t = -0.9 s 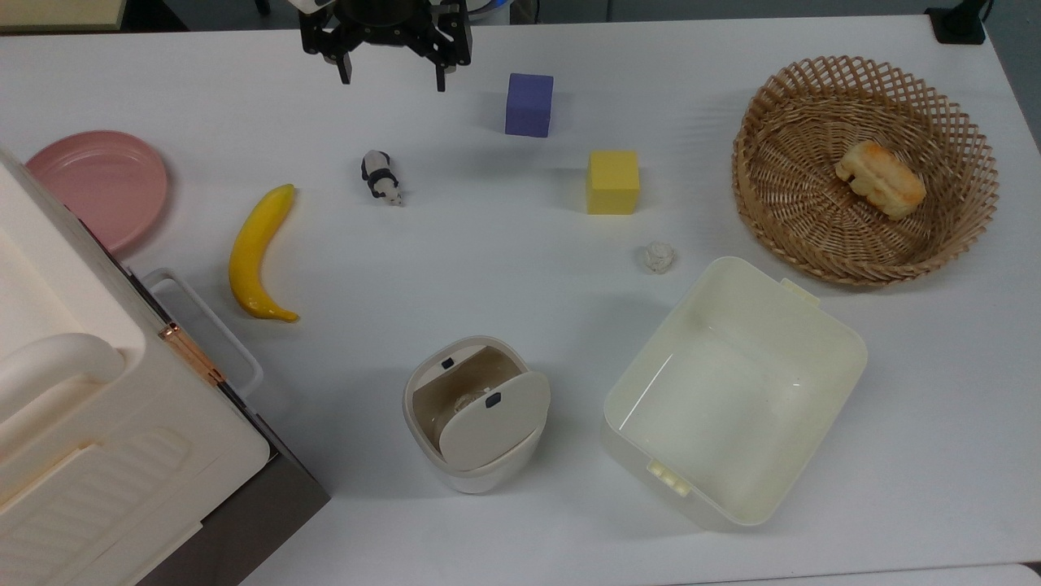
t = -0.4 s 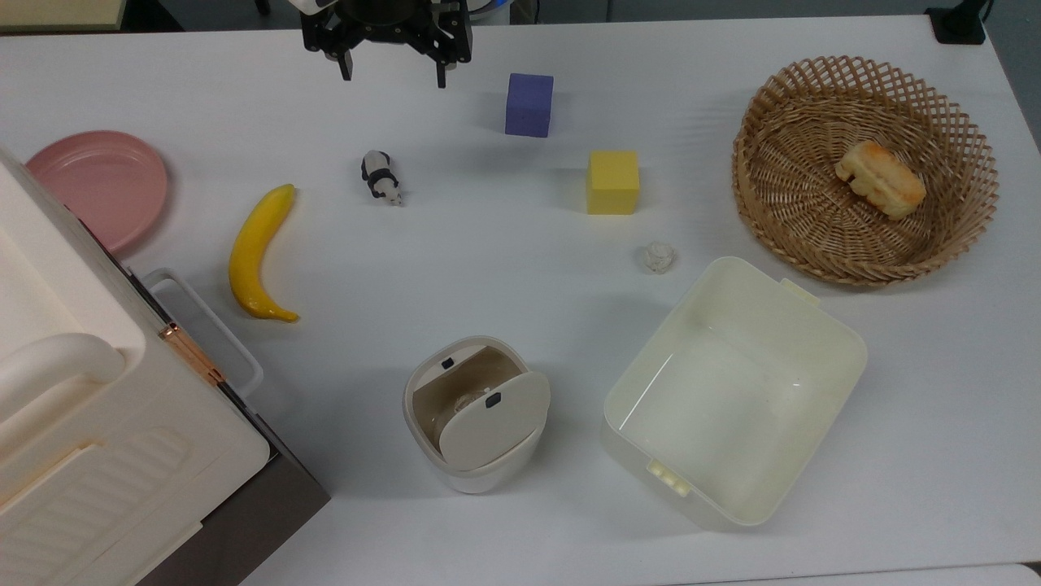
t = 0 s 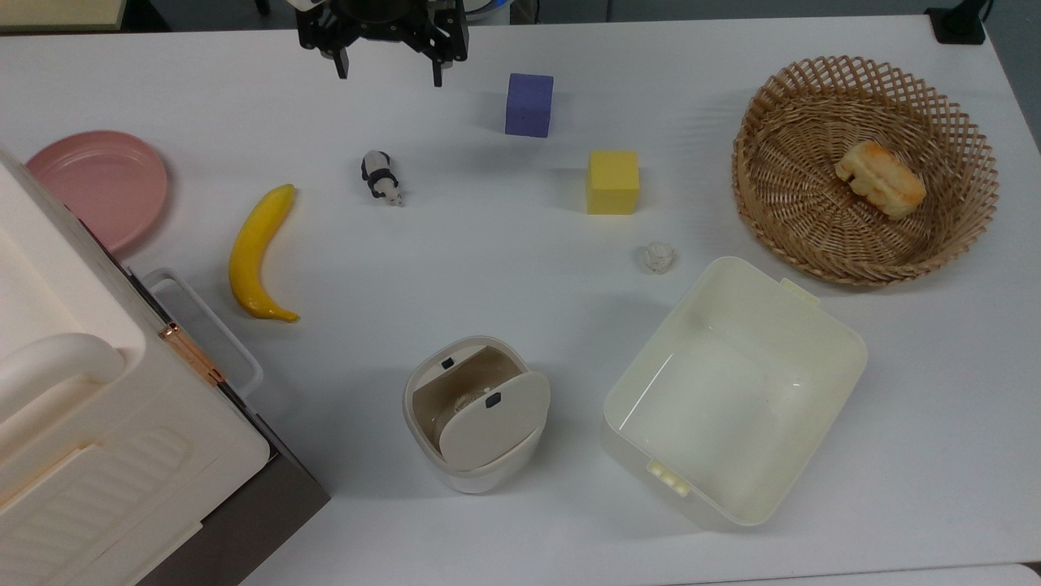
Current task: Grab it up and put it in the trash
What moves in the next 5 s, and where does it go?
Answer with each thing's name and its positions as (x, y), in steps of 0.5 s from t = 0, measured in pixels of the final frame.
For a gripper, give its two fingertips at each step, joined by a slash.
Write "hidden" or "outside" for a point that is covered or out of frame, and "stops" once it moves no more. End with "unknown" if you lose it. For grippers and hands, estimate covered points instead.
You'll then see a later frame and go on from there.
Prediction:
gripper: (348, 73)/(434, 80) (347, 73)/(434, 80) (352, 80)/(438, 87) (337, 83)/(423, 87) (265, 165)/(353, 159) (242, 192)/(332, 184) (451, 176)/(533, 171) (584, 206)/(655, 206) (622, 239)/(678, 240) (636, 258)/(685, 260) (644, 260)/(674, 261)

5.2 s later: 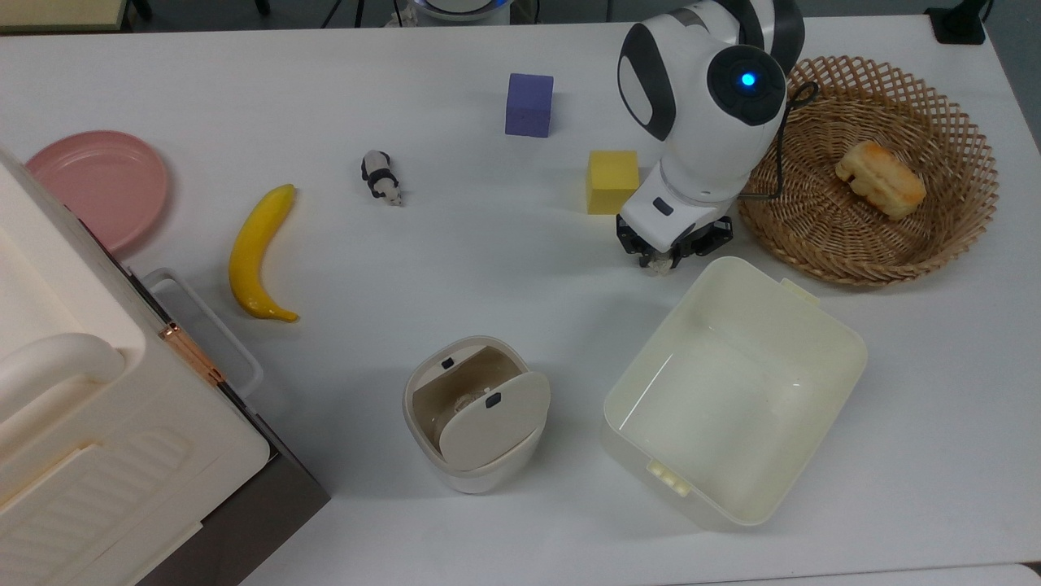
small white crumpled paper ball: (659, 259) (656, 248) (618, 245) (564, 257) (500, 319) (477, 340) (467, 370) hidden hidden hidden hidden
gripper: (646, 261)/(673, 262) (649, 258)/(676, 259) (613, 234)/(644, 234) (546, 259)/(579, 259) (480, 328)/(515, 331) (455, 350)/(490, 356) (439, 346)/(494, 357) (430, 341)/(503, 356) (416, 280)/(503, 302) (433, 159)/(517, 166) (380, 105)/(467, 113)

